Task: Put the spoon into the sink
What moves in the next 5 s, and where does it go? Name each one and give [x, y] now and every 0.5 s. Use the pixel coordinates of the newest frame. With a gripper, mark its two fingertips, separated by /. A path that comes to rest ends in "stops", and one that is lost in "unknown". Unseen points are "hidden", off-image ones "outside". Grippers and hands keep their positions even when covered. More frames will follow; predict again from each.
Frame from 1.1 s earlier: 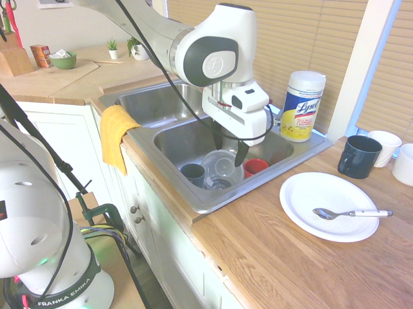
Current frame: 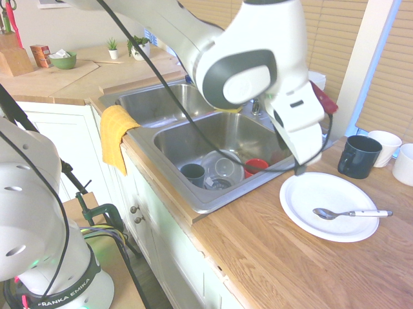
metal spoon with white handle: [352, 214] [352, 214] [352, 214] [352, 214] [352, 214] [353, 213] [360, 204] [324, 168] [278, 145] [250, 146] [227, 149]
gripper: [303, 174]/[289, 150] [337, 214]/[327, 184] [362, 225]/[351, 193] [365, 223]/[355, 192] [358, 224]/[351, 199] [356, 219]/[354, 211] [364, 216]/[363, 215] [329, 158]/[329, 157] [274, 133]/[274, 133] [249, 134]/[249, 134] [234, 147]/[234, 147]

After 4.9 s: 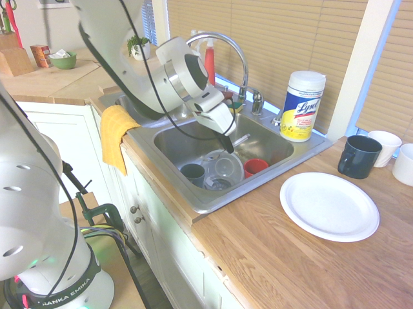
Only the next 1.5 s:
metal spoon with white handle: [226, 147] [231, 158] [234, 166] [234, 169]
clear plastic bowl: [222, 170] [222, 170] [222, 166] [220, 162]
gripper: [234, 146]/[234, 145] [235, 157]/[235, 157] [241, 161]/[241, 161] [243, 163]/[243, 163]

